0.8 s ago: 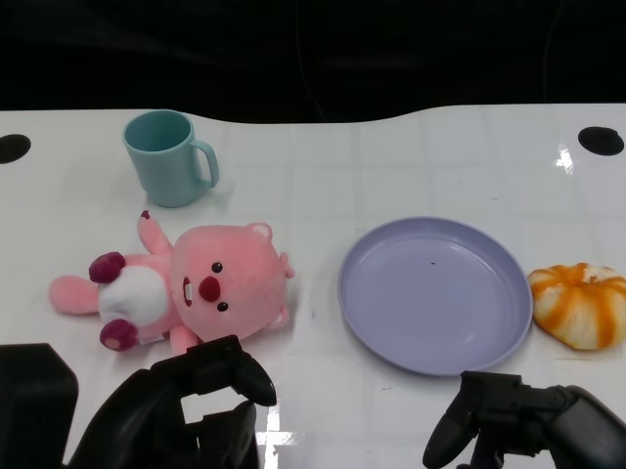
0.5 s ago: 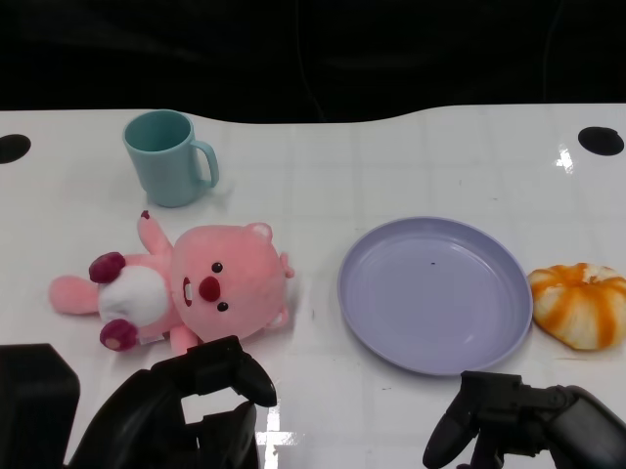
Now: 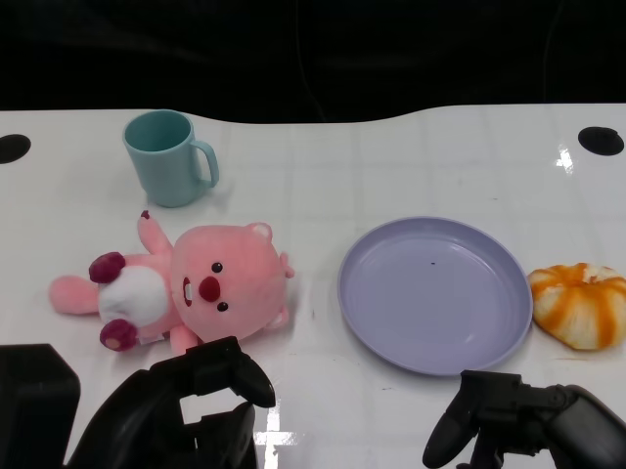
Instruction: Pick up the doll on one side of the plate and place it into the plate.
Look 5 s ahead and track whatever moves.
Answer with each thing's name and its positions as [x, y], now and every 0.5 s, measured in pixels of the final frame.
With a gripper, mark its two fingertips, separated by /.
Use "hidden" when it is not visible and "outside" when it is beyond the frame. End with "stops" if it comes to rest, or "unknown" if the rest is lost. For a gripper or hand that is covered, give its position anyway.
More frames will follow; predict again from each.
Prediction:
pink plush doll: [183, 287] [183, 287] [183, 287] [183, 287] [183, 287] [183, 287] [183, 287] [181, 282] [179, 280] [184, 275] [208, 264]
left black gripper: [225, 467]/[270, 404] [212, 467]/[269, 389] [220, 419]/[243, 318] [219, 375]/[218, 256] [187, 351]/[195, 230] [159, 331]/[176, 213] [149, 330]/[170, 231] [149, 320]/[163, 246] [150, 314]/[161, 251] [161, 308]/[169, 238] [190, 297]/[194, 217]
right black gripper: [467, 467]/[428, 464] [467, 467]/[427, 464] [463, 467]/[423, 465] [459, 467]/[419, 465] [458, 467]/[418, 466] [457, 467]/[417, 467] [458, 467]/[417, 467] [459, 467]/[417, 467] [460, 467]/[417, 467] [456, 467]/[414, 467] [453, 467]/[411, 467]

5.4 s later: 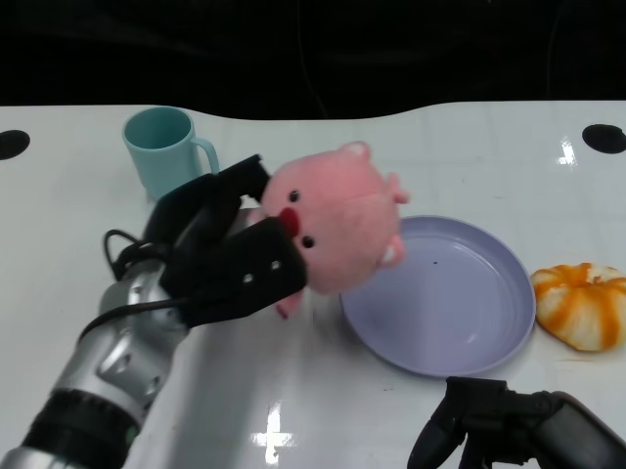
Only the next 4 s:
pink plush doll: [280, 240] [347, 257] [413, 275] [421, 282] stops
left black gripper: [262, 272]/[268, 190] [331, 279]/[330, 189] [399, 287]/[391, 188] [419, 290]/[423, 179] [400, 299]/[410, 179] [363, 313]/[378, 223] [295, 335]/[334, 322] [236, 443]/[279, 409] [229, 467]/[257, 436]

